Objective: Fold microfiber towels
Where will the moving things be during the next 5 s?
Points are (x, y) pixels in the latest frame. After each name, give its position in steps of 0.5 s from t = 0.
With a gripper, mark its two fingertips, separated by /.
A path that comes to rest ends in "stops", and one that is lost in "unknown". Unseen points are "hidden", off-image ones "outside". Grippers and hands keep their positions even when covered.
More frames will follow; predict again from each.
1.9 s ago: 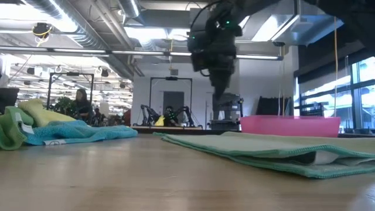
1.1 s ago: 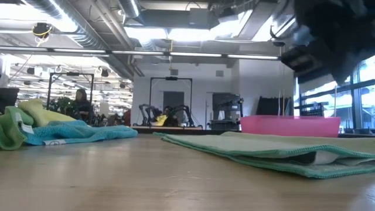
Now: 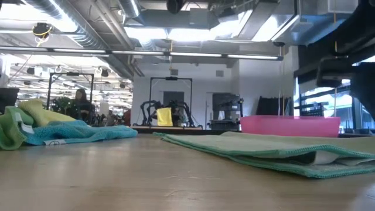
pale green microfiber towel: (281, 150) (281, 150) (281, 150) (282, 150) (284, 148) (286, 147) (276, 142) (247, 132) (230, 129) (230, 133) (228, 135)
robot's right gripper: outside outside outside outside outside outside (322, 65)/(318, 65) (243, 83)/(242, 83) (232, 108)/(231, 108) (229, 115)/(228, 115) (232, 124)/(231, 124)

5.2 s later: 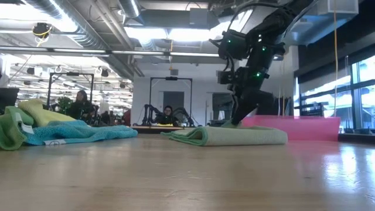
pale green microfiber towel: (227, 135) (227, 135) (227, 135) (227, 135) (227, 135) (227, 135) (226, 135) (223, 135) (222, 135) (219, 135) (226, 130)
robot's right gripper: (233, 124)/(232, 123) (230, 99)/(229, 96) (249, 123)/(249, 126) (247, 104)/(249, 108) (297, 119)/(309, 126) (280, 115)/(307, 136) (259, 123)/(287, 145) (233, 133)/(256, 152) (243, 139)/(258, 151) (255, 147)/(257, 148) (223, 119)/(224, 119)

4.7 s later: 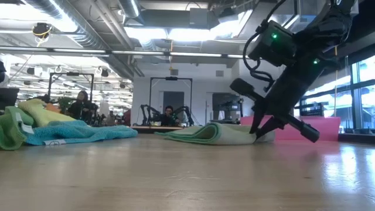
pale green microfiber towel: (219, 134) (230, 127) (242, 120) (254, 118) (266, 119) (279, 121) (289, 125) (294, 125) (297, 128) stops
robot's right gripper: (248, 142)/(248, 143) (222, 101)/(222, 102) (244, 96)/(245, 96) (260, 99)/(261, 99) (273, 98)/(273, 98) (287, 116)/(287, 116) (293, 122)/(294, 122) (297, 117)/(298, 117) (286, 106)/(292, 107) (284, 123)/(290, 124) (281, 131)/(286, 130)

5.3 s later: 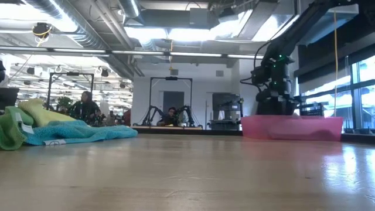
robot's left gripper: outside outside (141, 45)/(143, 43) (111, 100)/(113, 98) (90, 110)/(94, 108) (83, 118)/(87, 116) (68, 124)/(71, 122) (81, 122)/(84, 120) (79, 120)/(82, 118) (80, 121)/(82, 119) (83, 123)/(86, 121)
robot's right gripper: (280, 124)/(285, 124) (271, 117)/(275, 117) (233, 69)/(236, 74) (235, 38)/(237, 46) (237, 22)/(238, 30) (232, 26)/(235, 33) (232, 26)/(235, 33) (232, 27)/(235, 33) (232, 27)/(235, 33) (231, 34)/(233, 40) (231, 33)/(233, 40)

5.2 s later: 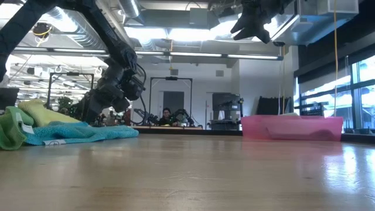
robot's left gripper: (84, 123)/(87, 122) (90, 120)/(93, 119) (91, 117)/(94, 115) (84, 120)/(88, 119) (85, 121)/(88, 120) (85, 121)/(89, 120) (79, 124)/(83, 123) (86, 123)/(90, 122) (87, 123)/(90, 122) (88, 122)/(91, 122) (92, 121)/(95, 121)

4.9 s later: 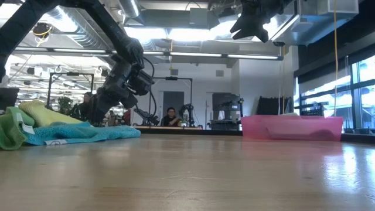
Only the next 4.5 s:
blue microfiber towel: (79, 134) (79, 134) (79, 134) (79, 134) (79, 133) (92, 115) (129, 87) (150, 71) (156, 64) (158, 62)
robot's left gripper: (93, 122)/(95, 121) (86, 122)/(88, 121) (88, 122)/(90, 122) (89, 123)/(91, 122) (91, 119)/(91, 119) (122, 81)/(122, 81) (148, 5)/(148, 5) outside outside outside
robot's right gripper: (230, 33)/(232, 39) (230, 33)/(232, 39) (229, 35)/(231, 41) (228, 36)/(230, 42) (228, 36)/(230, 42) (226, 36)/(228, 41) (194, 27)/(193, 30) (169, 3)/(167, 14) outside/(168, 5) (174, 21)/(175, 35)

